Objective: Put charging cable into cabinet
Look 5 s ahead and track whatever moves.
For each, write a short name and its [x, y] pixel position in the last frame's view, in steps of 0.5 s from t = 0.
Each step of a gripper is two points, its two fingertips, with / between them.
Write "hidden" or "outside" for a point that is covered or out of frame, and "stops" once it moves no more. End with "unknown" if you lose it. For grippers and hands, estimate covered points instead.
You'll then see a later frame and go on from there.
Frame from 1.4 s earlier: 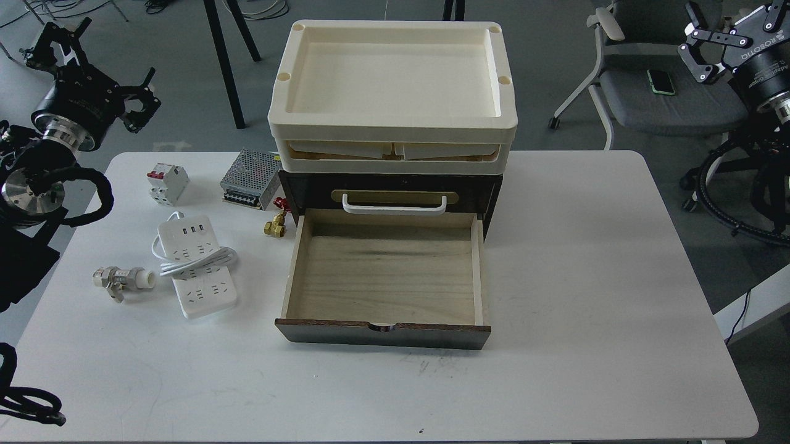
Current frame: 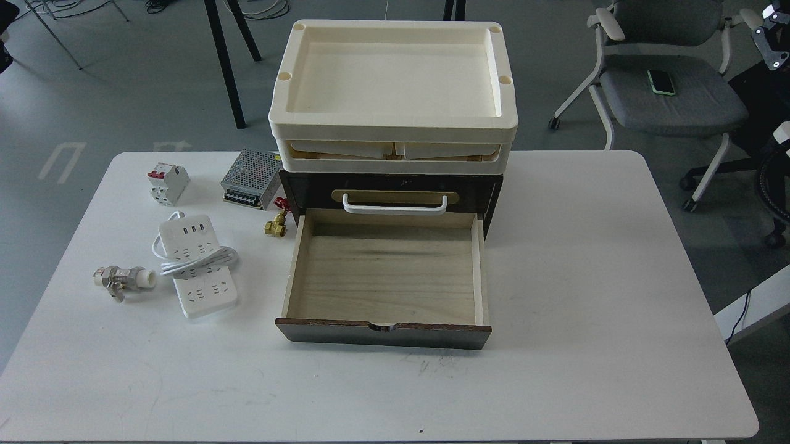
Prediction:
white power strip with coiled cable: [196, 264] [196, 264] [196, 264] [196, 264] [196, 264] [197, 264] [190, 263] [166, 221] [255, 242] [367, 247] [362, 263]
robot's left gripper: outside/[8, 20] [145, 76]/[117, 79] [166, 298]/[131, 270] [211, 270]/[179, 247] [213, 276]/[184, 257] [208, 272]/[197, 266] [193, 262]/[193, 262] [149, 215]/[149, 215] [236, 232]/[236, 232] [352, 229]/[352, 229] [352, 254]/[352, 254]

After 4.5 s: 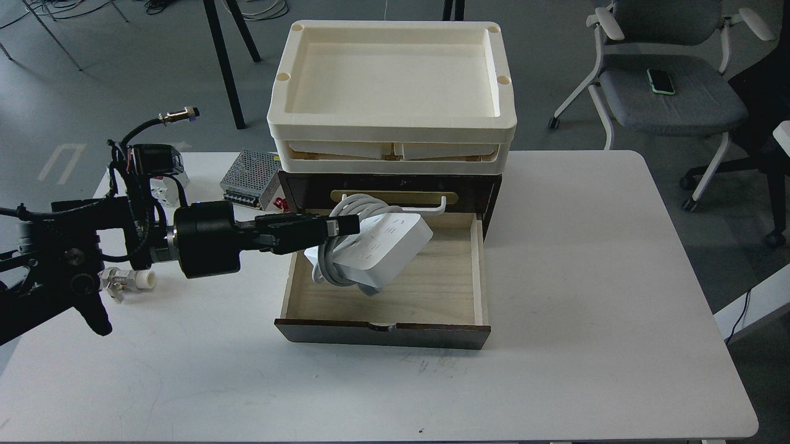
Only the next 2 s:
white power strip with coiled cable: [368, 245] [363, 264] [358, 258] [383, 278] [397, 290]
robot's left gripper: [349, 230]/[349, 230] [350, 253]/[350, 253] [349, 248]/[349, 248] [379, 263]/[367, 264] [385, 255]/[366, 261]

